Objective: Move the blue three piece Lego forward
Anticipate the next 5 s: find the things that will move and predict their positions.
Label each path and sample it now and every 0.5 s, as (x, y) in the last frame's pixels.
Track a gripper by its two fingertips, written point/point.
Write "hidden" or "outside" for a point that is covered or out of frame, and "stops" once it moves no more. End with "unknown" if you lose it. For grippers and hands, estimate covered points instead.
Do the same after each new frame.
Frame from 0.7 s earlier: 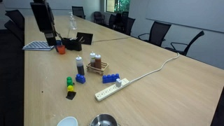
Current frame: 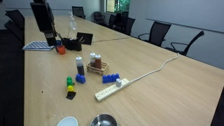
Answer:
long blue Lego block: (111, 78) (111, 78) (111, 78) (111, 78) (111, 78) (111, 78) (111, 78) (111, 78) (111, 78) (111, 77) (111, 71)
gripper: (55, 45)/(54, 37) (65, 56)/(64, 48) (77, 66)/(74, 56) (77, 66)/(75, 57) (94, 70)/(92, 61) (105, 73)/(103, 65) (110, 78)/(109, 70) (110, 81)/(107, 73) (109, 82)/(107, 75) (108, 81)/(106, 77) (110, 72)/(108, 70)

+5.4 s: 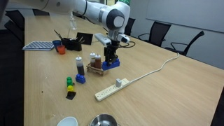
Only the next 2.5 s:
long blue Lego block: (111, 64) (98, 71) (74, 88) (51, 108) (64, 101) (66, 106)
gripper: (109, 67)/(107, 64) (98, 72)/(95, 69) (68, 95)/(64, 91) (47, 112)/(42, 108) (62, 104)/(58, 100) (65, 106)/(59, 99)

